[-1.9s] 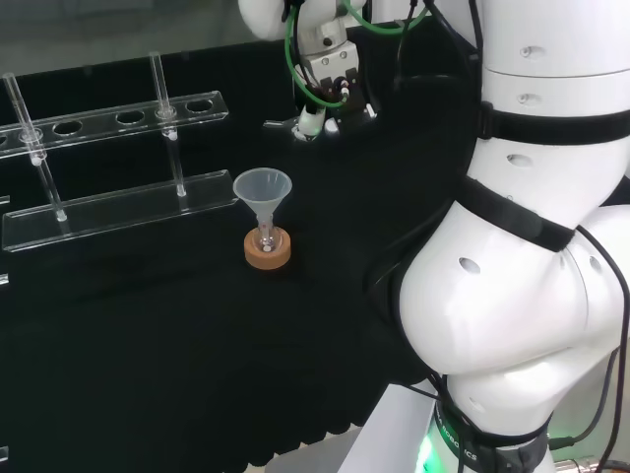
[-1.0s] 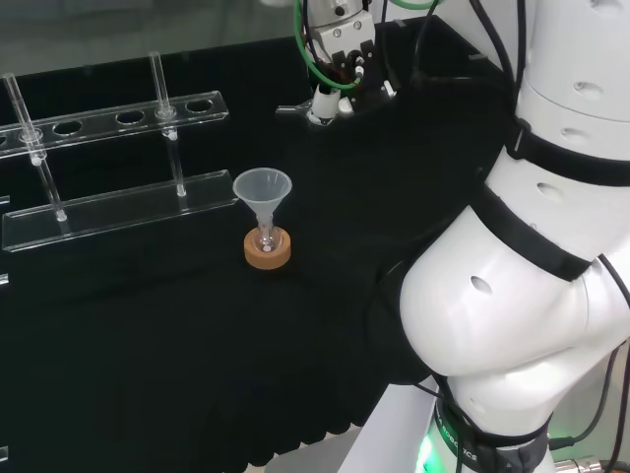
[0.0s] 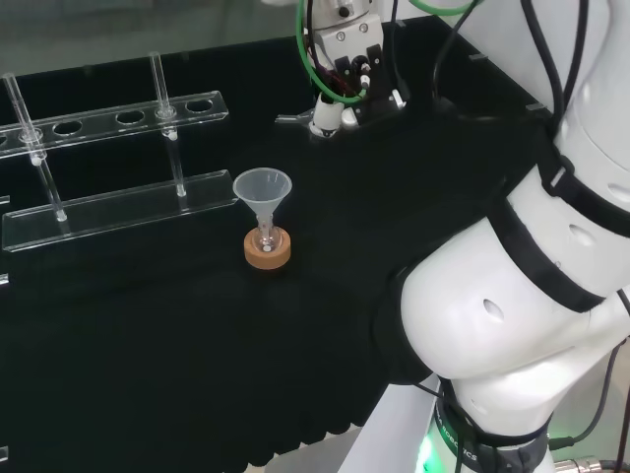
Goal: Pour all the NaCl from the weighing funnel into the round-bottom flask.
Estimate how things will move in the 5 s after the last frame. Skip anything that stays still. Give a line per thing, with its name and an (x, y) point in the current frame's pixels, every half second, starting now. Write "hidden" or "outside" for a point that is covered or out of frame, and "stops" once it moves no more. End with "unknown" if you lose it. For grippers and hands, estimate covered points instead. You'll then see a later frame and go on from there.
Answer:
glass weighing funnel: (310, 123) (309, 136) (307, 157) (308, 163) (306, 165) (303, 168) (300, 168) (286, 147) (290, 146) (318, 158) (295, 162)
robot's hand: (326, 123) (325, 136) (323, 156) (325, 161) (325, 163) (322, 166) (321, 163) (303, 146) (304, 134) (335, 153) (316, 155)

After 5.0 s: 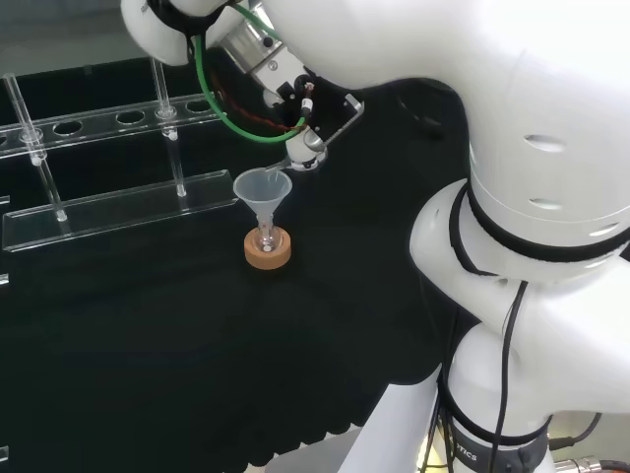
robot's hand: (316, 155) (309, 156) (308, 155) (308, 154) (311, 149) (311, 146) (311, 142) (308, 139) (315, 133) (300, 136) (298, 134)

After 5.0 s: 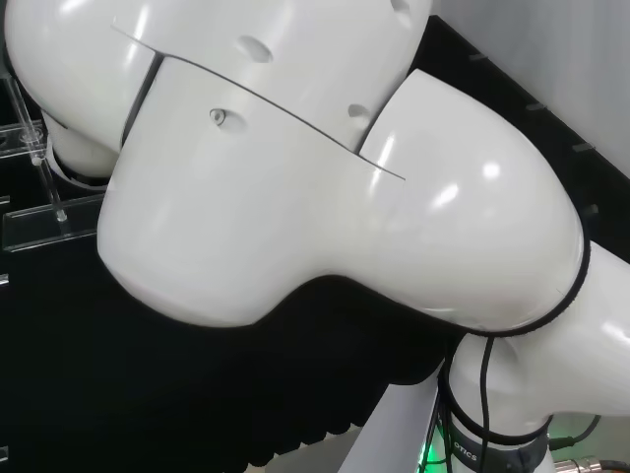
robot's hand: (298, 134) (298, 131) (298, 126) (298, 126) (295, 126) (296, 124) (295, 126) (290, 132) (295, 128) (309, 119) (318, 113)

